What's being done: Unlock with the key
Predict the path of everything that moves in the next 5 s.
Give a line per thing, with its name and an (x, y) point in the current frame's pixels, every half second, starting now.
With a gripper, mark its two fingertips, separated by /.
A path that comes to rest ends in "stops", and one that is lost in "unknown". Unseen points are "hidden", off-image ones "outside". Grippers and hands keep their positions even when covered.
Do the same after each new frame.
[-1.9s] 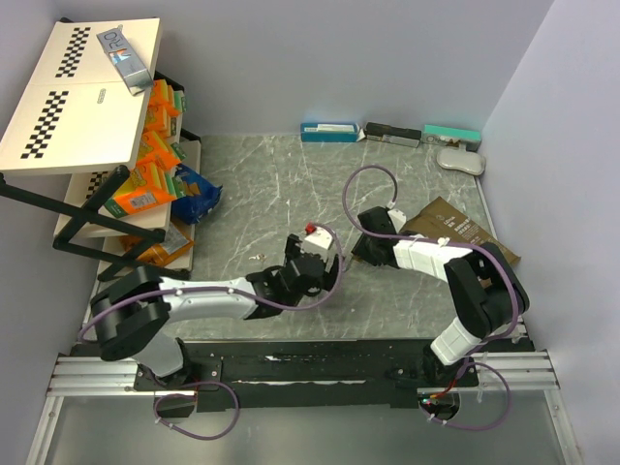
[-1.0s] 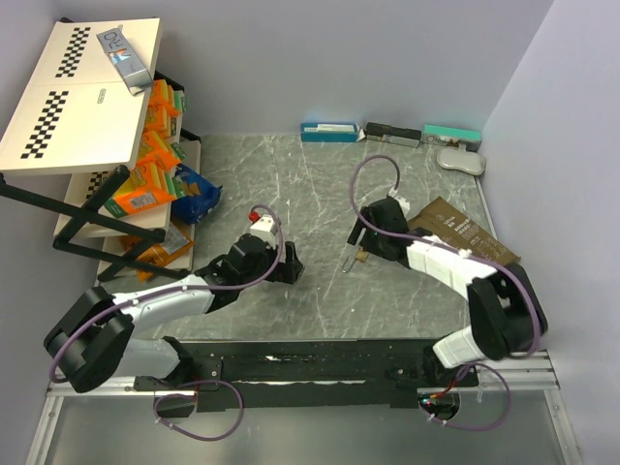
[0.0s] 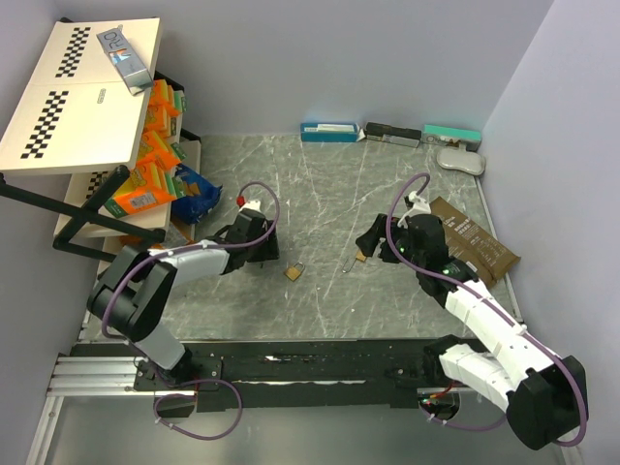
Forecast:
small silver keys on a ring: hidden hidden hidden (266, 256) (271, 255) (276, 256) (280, 262) (280, 267) (279, 270) (281, 274) (282, 279)
robot's left gripper: (256, 252)/(277, 251) (261, 249)/(280, 248) (259, 250)/(274, 250) (266, 246)/(272, 246) (268, 253)/(268, 253) (275, 249)/(275, 249) (278, 256)/(279, 256) (278, 261)/(278, 261) (278, 262)/(278, 262) (280, 267)/(280, 267) (282, 275)/(282, 275)
robot's right gripper: (358, 241)/(380, 244) (357, 243)/(379, 247) (355, 246)/(377, 250) (354, 245)/(377, 249) (346, 248)/(366, 251) (303, 264)/(318, 264) (295, 269)/(303, 267) (285, 277)/(294, 272) (281, 274)/(288, 268) (277, 278)/(282, 271) (279, 283)/(284, 275)

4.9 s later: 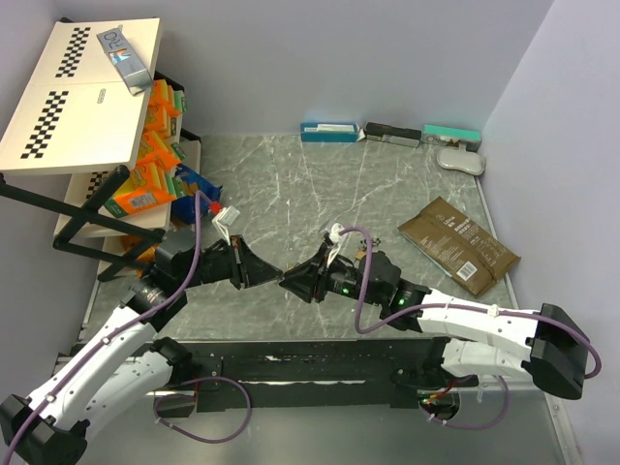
small silver keys on a ring: (282, 278) (283, 280) (284, 281) (284, 280) (293, 272) (299, 264) (301, 264) (301, 267) stops
robot's left gripper: (282, 272)/(282, 272) (283, 276)/(283, 276) (284, 275)/(284, 275) (284, 274)/(284, 274) (264, 254)/(277, 269) (287, 273)/(293, 283) (297, 267)/(300, 271) (302, 269)/(302, 269) (301, 276)/(301, 276) (301, 274)/(302, 274) (305, 272)/(305, 272)
robot's right gripper: (279, 281)/(283, 274) (277, 288)/(282, 276) (276, 288)/(280, 278) (279, 282)/(279, 282) (294, 267)/(294, 267) (301, 260)/(301, 260) (300, 264)/(300, 264) (304, 262)/(304, 262) (314, 264)/(325, 262) (306, 269)/(314, 273) (300, 265)/(307, 272)

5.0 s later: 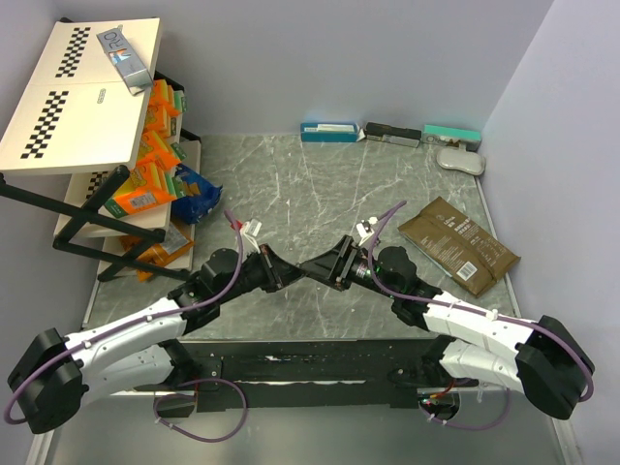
small silver keys on a ring: (302, 271) (306, 273) (305, 273) (304, 273) (305, 275) (306, 277) (305, 277) (307, 276) (310, 275) (311, 280) (312, 285)
robot's left gripper: (305, 271)/(305, 271) (306, 277)/(306, 277) (303, 276)/(303, 276) (302, 273)/(302, 273) (306, 276)/(306, 276) (306, 282)/(306, 282) (307, 282)/(307, 282) (306, 281)/(307, 281) (295, 276)/(308, 278) (292, 271)/(301, 273) (304, 277)/(309, 279)

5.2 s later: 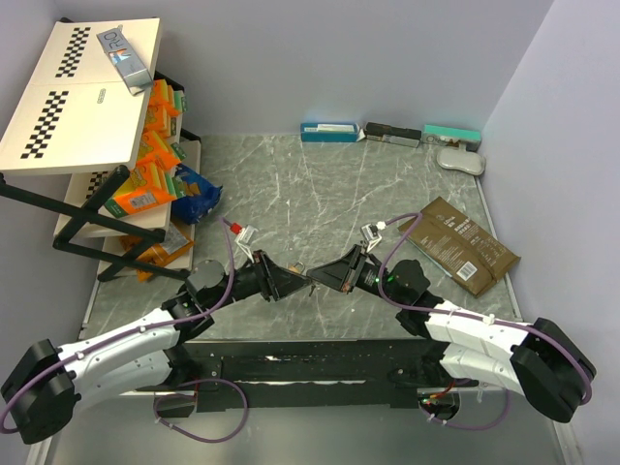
small silver keys on a ring: (312, 286) (311, 284) (308, 279) (305, 283) (306, 285) (307, 288) (307, 291) (306, 297) (306, 304) stops
robot's left gripper: (306, 277)/(310, 279) (306, 277)/(307, 277) (306, 277)/(306, 277) (301, 281)/(301, 281) (302, 283)/(302, 283) (302, 284)/(302, 284) (303, 287)/(303, 287) (301, 297)/(301, 297) (301, 299)/(301, 299) (303, 294)/(304, 296) (292, 265)/(310, 279)
robot's right gripper: (307, 271)/(308, 272) (307, 271)/(307, 272) (307, 272)/(307, 272) (303, 282)/(304, 282) (304, 290)/(305, 288) (303, 290)/(304, 289) (307, 297)/(310, 289) (308, 303)/(309, 297) (304, 304)/(304, 303) (304, 303)/(304, 303) (311, 297)/(311, 297)

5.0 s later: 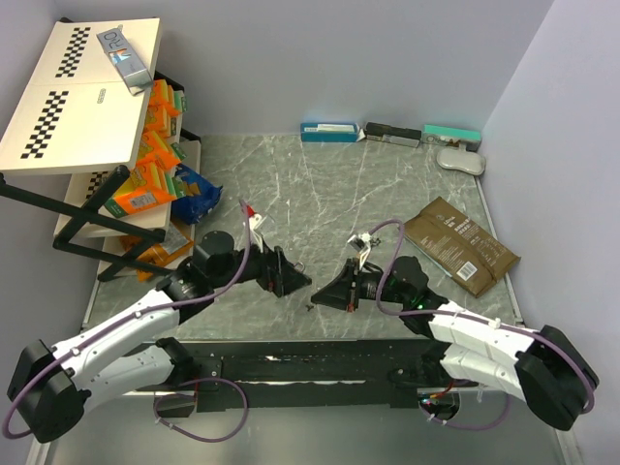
small silver keys on a ring: (310, 304) (322, 279) (331, 268) hidden hidden hidden (309, 276) (311, 287) (313, 291) hidden hidden
robot's left gripper: (292, 265)/(310, 279) (305, 267)/(326, 264) (313, 267)/(332, 260) (328, 263)/(335, 260) (337, 262)/(337, 262) (329, 260)/(330, 260) (317, 257)/(317, 257) (316, 275)/(316, 275) stops
robot's right gripper: (311, 297)/(311, 297) (325, 270)/(325, 270) (332, 264)/(332, 264) (331, 267)/(331, 267) (333, 268)/(333, 268) (323, 272)/(332, 264) (324, 271)/(339, 258) (320, 290)/(322, 276) (315, 291)/(316, 281) (310, 289)/(311, 283) (309, 287)/(309, 287)

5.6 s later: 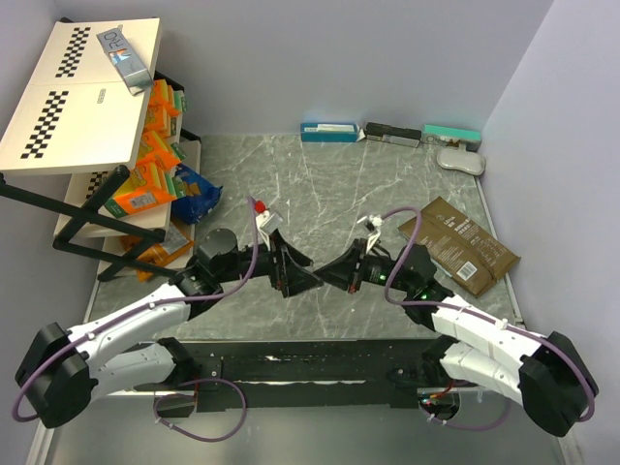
small silver keys on a ring: hidden (349, 265) (352, 272) (354, 273) (353, 274) (353, 275) (353, 276) (353, 277) (339, 276) (319, 273) (304, 268)
brass padlock: hidden (294, 271) (294, 271) (294, 271) hidden hidden hidden (289, 256) (291, 249) (293, 241) (294, 239)
robot's left gripper: (311, 261)/(322, 279) (275, 240)/(301, 253) (281, 256)/(306, 271) (282, 265)/(302, 280) (281, 268)/(299, 282) (285, 268)/(300, 281) (290, 270)/(299, 277) (288, 263)/(297, 267) (291, 249)/(300, 248) (289, 244)/(297, 242) (290, 242)/(298, 239)
robot's right gripper: (313, 272)/(313, 272) (353, 260)/(353, 260) (356, 267)/(356, 267) (356, 268)/(356, 268) (356, 268)/(356, 268) (356, 269)/(356, 269) (357, 270)/(357, 270) (359, 271)/(359, 271) (336, 273)/(336, 273) (321, 273)/(321, 273) (304, 266)/(304, 266)

